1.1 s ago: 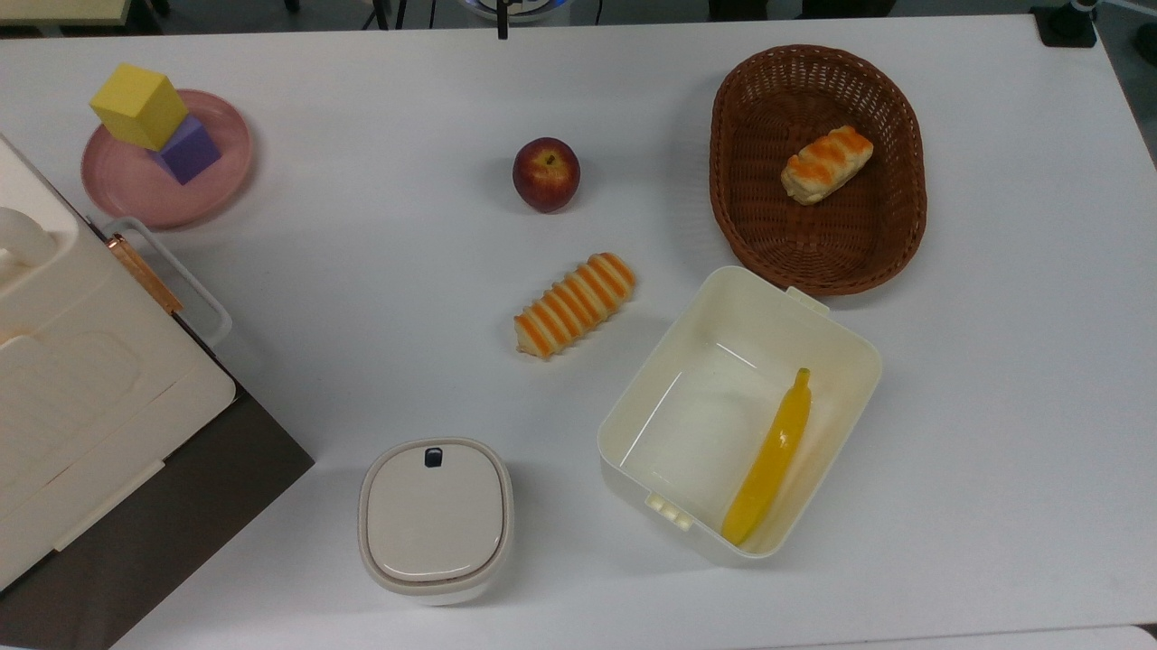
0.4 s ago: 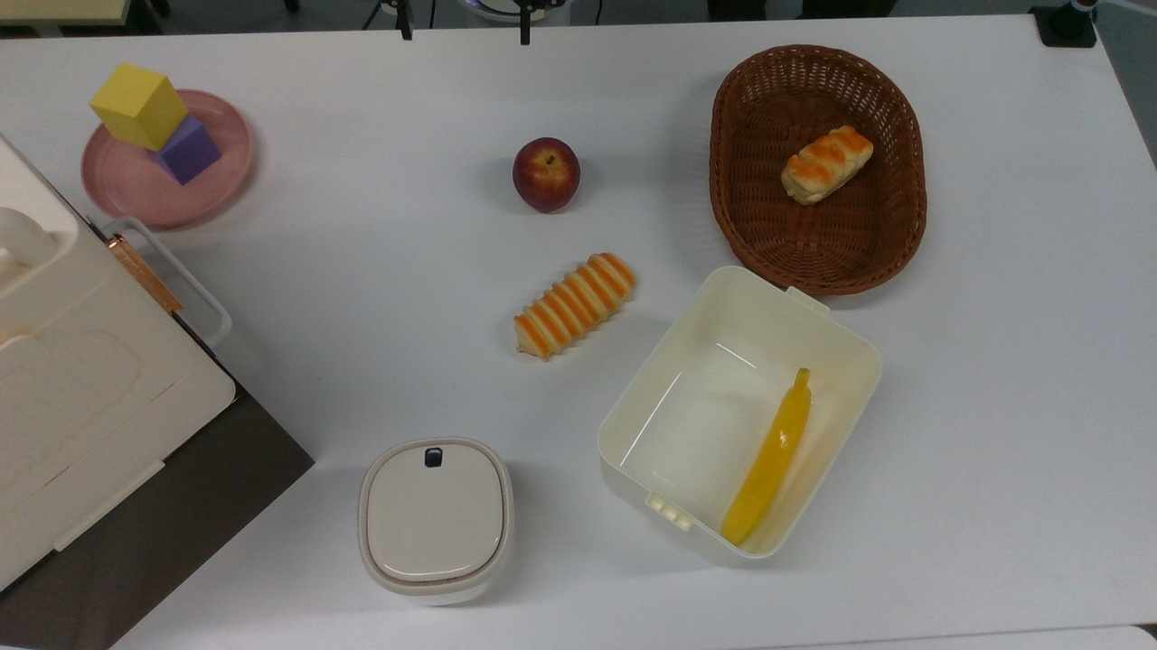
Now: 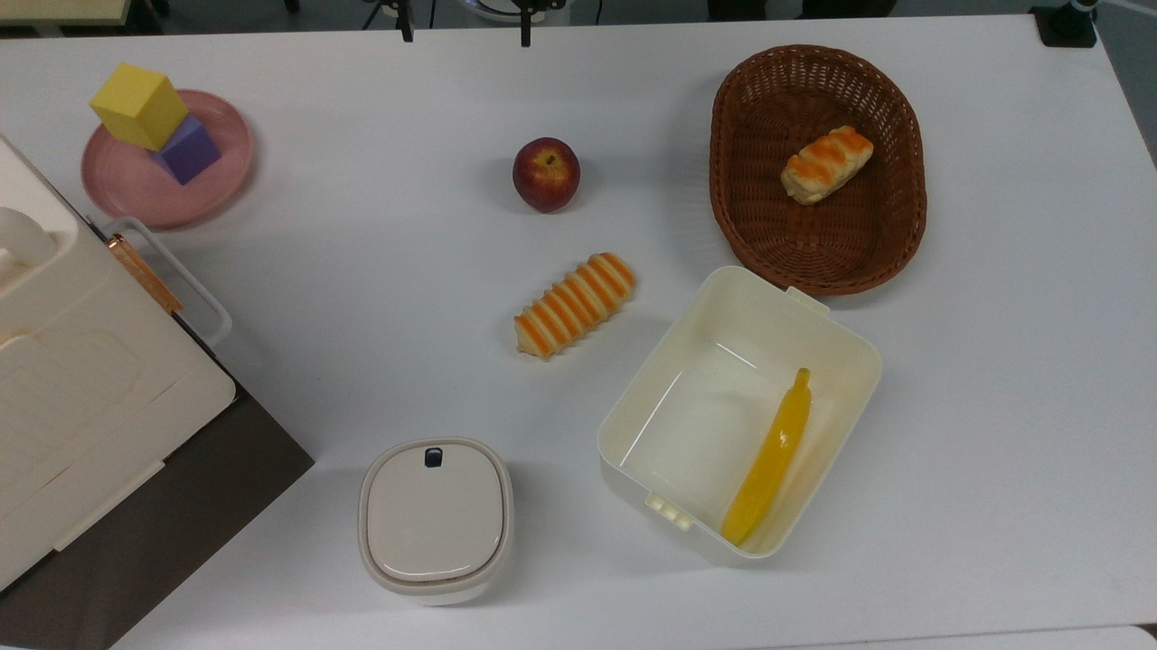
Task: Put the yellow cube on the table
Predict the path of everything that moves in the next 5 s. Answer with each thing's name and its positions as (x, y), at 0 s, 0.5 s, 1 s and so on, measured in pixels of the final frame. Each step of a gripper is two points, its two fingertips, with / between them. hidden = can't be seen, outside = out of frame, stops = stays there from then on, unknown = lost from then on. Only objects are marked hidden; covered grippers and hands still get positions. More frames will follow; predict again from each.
gripper: (415, 36)/(521, 36) (418, 49)/(522, 50) (425, 64)/(527, 64) (423, 67)/(525, 67) (378, 64)/(480, 69) (191, 19)/(293, 24) (103, 43)/(193, 57) (52, 10)/(127, 33) (93, 51)/(163, 71) (108, 76)/(174, 95) (118, 86)/(159, 97)

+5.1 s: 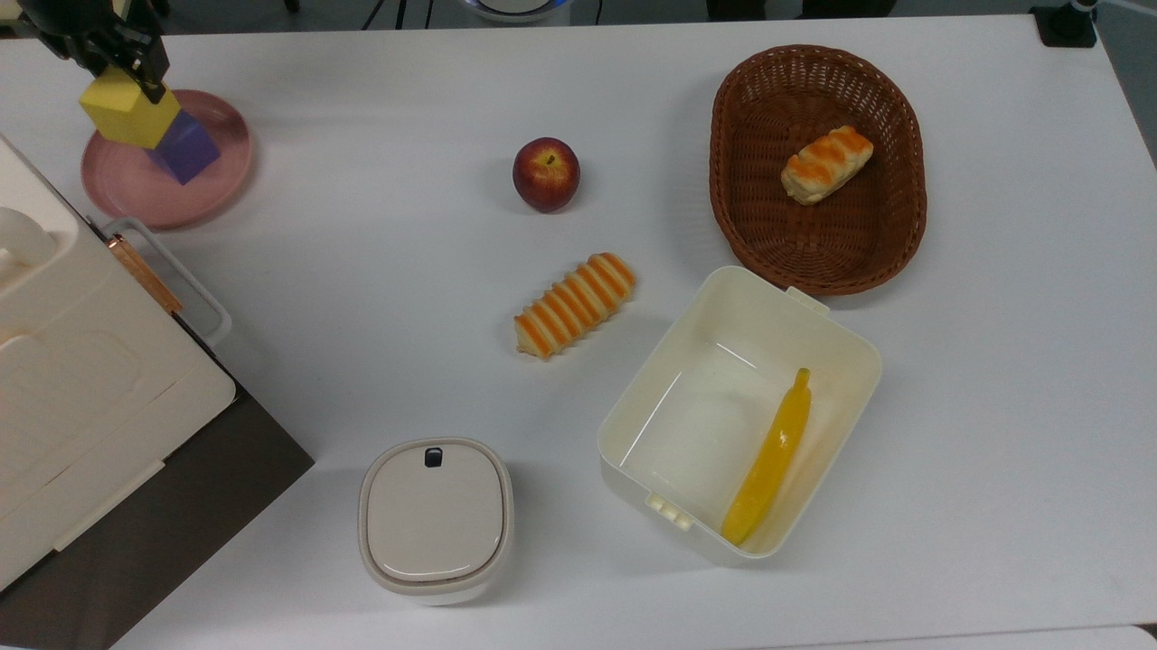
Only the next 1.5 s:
yellow cube: (128, 107) (288, 197) (421, 258) (446, 258)
gripper: (117, 87)/(160, 98) (266, 168)/(316, 173) (379, 190)/(467, 191) (482, 120)/(577, 118)

